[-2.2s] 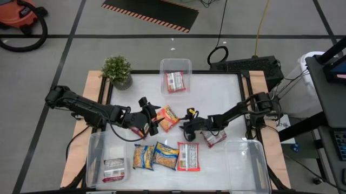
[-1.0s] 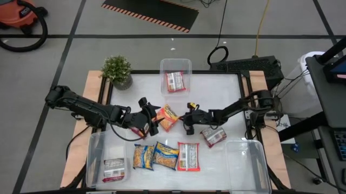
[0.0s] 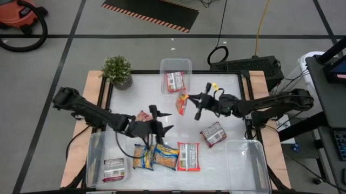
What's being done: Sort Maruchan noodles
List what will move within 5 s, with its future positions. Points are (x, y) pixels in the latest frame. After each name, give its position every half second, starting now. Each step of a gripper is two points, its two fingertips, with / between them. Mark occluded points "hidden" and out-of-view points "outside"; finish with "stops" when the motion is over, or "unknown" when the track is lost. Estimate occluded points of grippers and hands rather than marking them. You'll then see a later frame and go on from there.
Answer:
orange ramen packet: (182, 103) (186, 99) (188, 96) (185, 98) (182, 100) (180, 104) (178, 109) (178, 114) stops
robot's left gripper: (172, 114)/(174, 125) (179, 105)/(184, 114) (182, 103)/(187, 112) (180, 96)/(186, 105) (178, 97)/(183, 103) (178, 100)/(181, 104) (177, 106)/(179, 110) (177, 116)/(177, 120) (177, 114)/(177, 119) (178, 116)/(178, 120) (177, 112)/(178, 119)
robot's right gripper: (186, 95)/(186, 95) (193, 91)/(193, 91) (193, 90)/(193, 90) (188, 94)/(188, 94) (188, 95)/(188, 95) (190, 96)/(190, 96) (195, 102)/(197, 96) (189, 118)/(188, 109) (185, 123)/(184, 111) (179, 119)/(179, 111) (179, 116)/(179, 111)

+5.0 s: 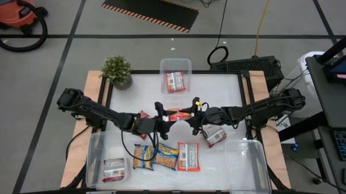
orange ramen packet: (179, 115) (179, 96) (174, 76) (171, 69) (172, 71) (174, 74) (175, 78) (176, 82) stops
robot's left gripper: (177, 112)/(178, 119) (158, 97)/(164, 106) (158, 96)/(163, 105) (156, 96)/(161, 105) (155, 96)/(160, 106) (155, 96)/(160, 106) (155, 97)/(160, 106) (156, 100)/(160, 110) (159, 105)/(163, 116) (161, 110)/(164, 121) (162, 109)/(165, 120)
robot's right gripper: (179, 116)/(179, 111) (179, 98)/(180, 94) (175, 75)/(177, 70) (171, 67)/(171, 62) (172, 72)/(172, 67) (175, 74)/(176, 67) (177, 77)/(178, 70) (195, 99)/(195, 91) (211, 123)/(211, 115) (203, 137)/(203, 130) (201, 140)/(201, 132)

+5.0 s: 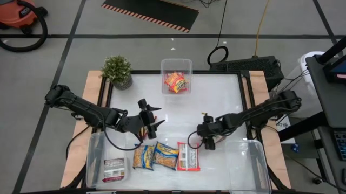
maroon ramen packet: (214, 134) (214, 133) (211, 133) (204, 134) (204, 134) (204, 134) (201, 132) (197, 128) (193, 125) (192, 123) (191, 121)
robot's left gripper: (162, 109)/(165, 120) (162, 109)/(165, 120) (163, 108)/(166, 119) (164, 104)/(168, 114) (164, 104)/(168, 114) (164, 104)/(168, 115) (164, 105)/(168, 116) (164, 105)/(168, 116) (169, 109)/(172, 120) (177, 110)/(179, 121) (180, 107)/(182, 119)
robot's right gripper: (201, 140)/(201, 132) (201, 136)/(201, 131) (197, 133)/(196, 133) (190, 118)/(190, 118) (205, 129)/(205, 127) (209, 143)/(206, 136) (206, 141)/(204, 136) (202, 136)/(202, 136) (195, 125)/(195, 125) (194, 118)/(194, 118) (193, 118)/(193, 118)

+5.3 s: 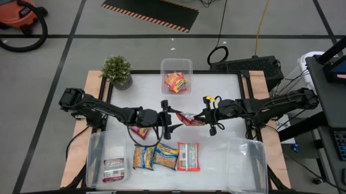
maroon ramen packet: (191, 120) (191, 120) (191, 120) (191, 122) (189, 122) (189, 122) (190, 121) (167, 121) (144, 125) (119, 151) (117, 152)
robot's left gripper: (182, 112)/(183, 123) (183, 113)/(183, 124) (183, 111)/(184, 126) (187, 114)/(186, 129) (188, 115)/(187, 128) (188, 118)/(188, 125) (188, 118)/(187, 123) (171, 114)/(172, 120) (141, 123)/(141, 128) (115, 150)/(113, 155) (108, 150)/(108, 155)
robot's right gripper: (193, 118)/(193, 118) (193, 118)/(193, 118) (193, 118)/(193, 118) (192, 119)/(192, 119) (190, 121)/(190, 121) (189, 120)/(189, 120) (192, 116)/(192, 112) (205, 110)/(205, 105) (208, 112)/(208, 107) (205, 114)/(205, 109) (204, 115)/(204, 110)

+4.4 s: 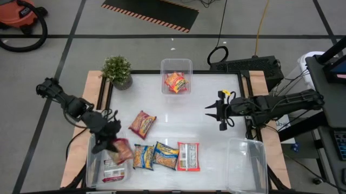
red-orange ramen packet: (188, 157) (188, 157) (188, 157) (188, 157) (188, 157) (188, 157) (188, 157) (188, 157) (188, 155) (191, 138) (196, 123)
robot's left gripper: (120, 148)/(118, 152) (107, 150)/(106, 155) (111, 153)/(111, 159) (107, 152)/(109, 160) (97, 151)/(100, 159) (117, 152)/(118, 157) (151, 130)/(152, 138) (167, 119)/(168, 128) (167, 118)/(169, 126) (173, 114)/(175, 123) (177, 107)/(179, 116)
robot's right gripper: (205, 114)/(205, 109) (204, 115)/(204, 110) (204, 115)/(204, 110) (204, 115)/(204, 110) (203, 114)/(203, 109) (203, 122)/(202, 117) (202, 143)/(201, 138) (200, 150)/(197, 143) (195, 144)/(194, 142) (195, 130)/(195, 130) (201, 115)/(201, 115)

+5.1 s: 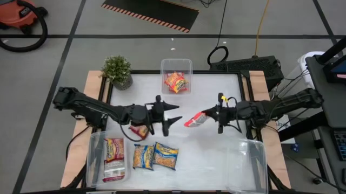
red-orange ramen packet: (197, 120) (197, 117) (195, 117) (193, 114) (191, 111) (191, 110) (191, 107) (191, 102) (185, 83) (177, 74) (176, 77)
robot's left gripper: (180, 107)/(182, 116) (188, 106)/(191, 115) (188, 107)/(192, 120) (187, 107)/(191, 119) (185, 104)/(189, 116) (186, 105)/(188, 113) (188, 106)/(189, 110) (187, 104)/(188, 108) (180, 81)/(181, 85) (171, 74)/(172, 78) (169, 72)/(171, 79)
robot's right gripper: (202, 113)/(202, 113) (202, 111)/(202, 111) (199, 111)/(199, 111) (197, 106)/(197, 106) (197, 104)/(197, 104) (197, 104)/(197, 104) (197, 103)/(197, 102) (205, 101)/(206, 95) (214, 98)/(216, 92) stops

